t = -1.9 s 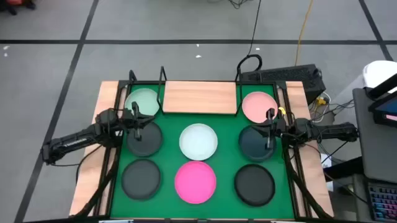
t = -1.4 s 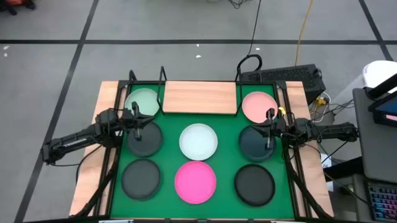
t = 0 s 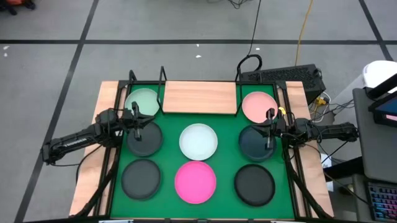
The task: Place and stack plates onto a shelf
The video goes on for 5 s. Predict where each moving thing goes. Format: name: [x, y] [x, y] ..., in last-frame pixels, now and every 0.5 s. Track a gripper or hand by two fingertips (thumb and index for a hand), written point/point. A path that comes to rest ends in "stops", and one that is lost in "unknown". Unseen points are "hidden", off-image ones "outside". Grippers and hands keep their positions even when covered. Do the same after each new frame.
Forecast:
robot's right gripper: [250, 127]/[250, 127] [250, 127]/[250, 127] [250, 127]/[250, 127] [250, 127]/[250, 127] [250, 127]/[250, 127] [250, 127]/[250, 127] [251, 126]/[251, 126] [251, 126]/[251, 126] [253, 118]/[253, 118] [260, 111]/[260, 111] [266, 105]/[266, 105]

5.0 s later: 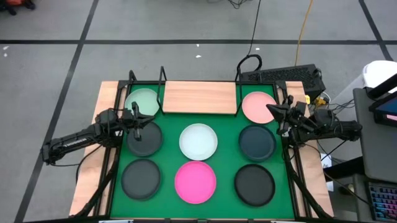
human hand on the right: outside outside outside outside outside outside outside [367, 195]/[361, 181] [366, 192]/[362, 179] [365, 186]/[363, 177] [371, 191]/[370, 181]
robot's right gripper: [266, 105]/[266, 105] [266, 106]/[266, 106] [276, 102]/[276, 102] [277, 96]/[277, 96] [260, 111]/[260, 111] [250, 120]/[250, 120] [248, 123]/[248, 123] stops

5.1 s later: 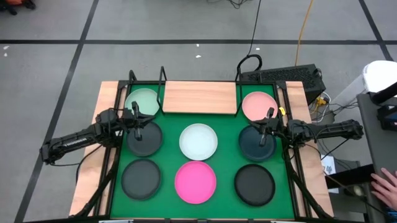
robot's right gripper: [248, 123]/[248, 123] [248, 123]/[248, 123] [248, 123]/[248, 123] [248, 122]/[248, 122] [256, 116]/[256, 116] [248, 135]/[248, 135] [226, 124]/[226, 124] [217, 126]/[217, 126] [213, 135]/[213, 135] [213, 150]/[212, 145] [214, 153]/[213, 148]

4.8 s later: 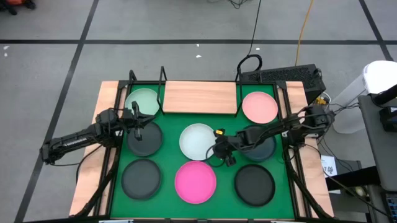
white plate: [198, 142] [200, 141] [204, 113] [206, 89] [201, 84] [187, 83] [185, 90] [189, 90] stops
robot's right gripper: [214, 153]/[213, 148] [213, 151]/[212, 148] [205, 140]/[205, 140] [210, 104]/[210, 104] [202, 99]/[202, 99] [188, 100]/[188, 100] [185, 105]/[185, 105] [185, 108]/[185, 105] [186, 115]/[186, 113] [219, 131]/[219, 127] [235, 129]/[235, 126]

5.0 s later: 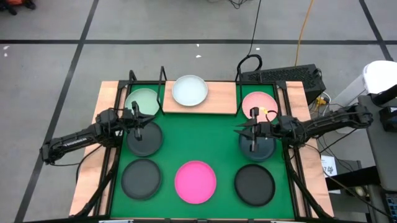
dark gray plate: [141, 179] [141, 179] [141, 179] [141, 179] [141, 179] [141, 179] [141, 179] [140, 180] [140, 180] [140, 181] [145, 189]
robot's left gripper: [156, 117]/[156, 118] [153, 115]/[153, 115] [152, 110]/[152, 111] [156, 144]/[157, 145] [162, 161]/[162, 162] [159, 165]/[158, 169] [158, 166]/[158, 170] [157, 166]/[156, 169] [157, 165]/[155, 168] [157, 166]/[155, 169] [155, 171]/[155, 172]

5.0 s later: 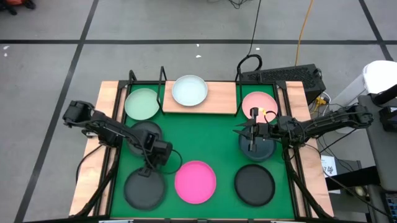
dark gray plate: [145, 189] [156, 182] [173, 139] [190, 97] [191, 85] [189, 85] [189, 88] [191, 91] [191, 92] [191, 92] [188, 92]
robot's left gripper: [155, 171]/[155, 172] [161, 161]/[161, 161] [175, 104]/[176, 104] [177, 79]/[177, 79] [177, 75]/[178, 75] [176, 75]/[177, 76] [175, 79]/[178, 80] [185, 80]/[187, 83] [185, 86]/[186, 89] [177, 90]/[178, 93] [171, 90]/[172, 94]

